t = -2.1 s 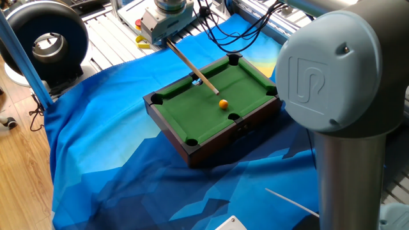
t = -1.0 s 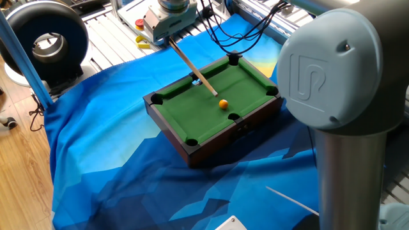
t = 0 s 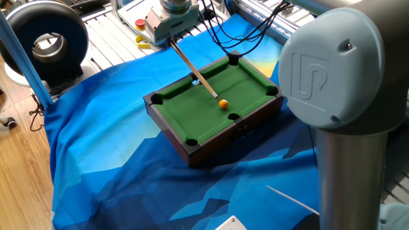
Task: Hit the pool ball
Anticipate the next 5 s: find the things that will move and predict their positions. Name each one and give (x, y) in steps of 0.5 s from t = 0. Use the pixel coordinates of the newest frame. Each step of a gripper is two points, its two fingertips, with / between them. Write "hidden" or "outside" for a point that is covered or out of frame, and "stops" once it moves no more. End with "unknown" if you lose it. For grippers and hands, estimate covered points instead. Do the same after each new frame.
wooden pool cue: (185, 58) (186, 60) (188, 64) (193, 70) (192, 71) (184, 63) (178, 64) (172, 65) (173, 64) (175, 66) (179, 74)
orange pool ball: (223, 104) (223, 104) (224, 105) (231, 109) stops
gripper: (171, 44)/(173, 43) (171, 45)/(173, 44) (174, 50)/(176, 50) (179, 54)/(181, 53) (178, 54)/(180, 53) (170, 46)/(172, 45) (157, 45)/(159, 44) (156, 49)/(158, 49) (159, 49)/(161, 49) (161, 49)/(163, 48) (162, 56)/(164, 55)

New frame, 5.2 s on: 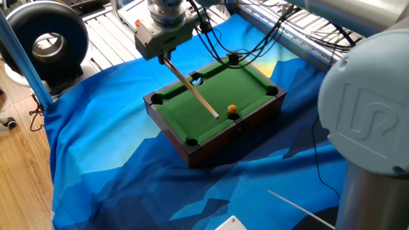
wooden pool cue: (181, 77) (185, 85) (189, 91) (192, 95) stops
gripper: (164, 61)/(166, 60) (170, 70)/(172, 69) (172, 76)/(174, 75) (174, 79)/(176, 79) (176, 82)/(178, 81) (178, 83)/(180, 82) (175, 84)/(181, 82) (171, 84)/(182, 79) (167, 85)/(185, 76) (164, 85)/(188, 73) (167, 79)/(190, 66)

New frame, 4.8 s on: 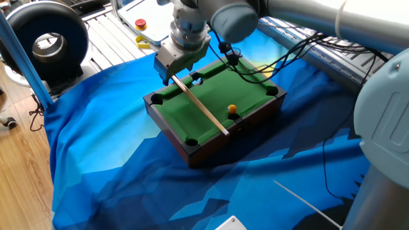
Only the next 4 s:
gripper: (166, 82)/(189, 69) (168, 75)/(190, 61) (167, 66)/(191, 53) (165, 55)/(190, 42) (167, 44)/(191, 32) (171, 46)/(195, 34) (176, 51)/(200, 39) (173, 52)/(197, 40) (172, 51)/(195, 39)

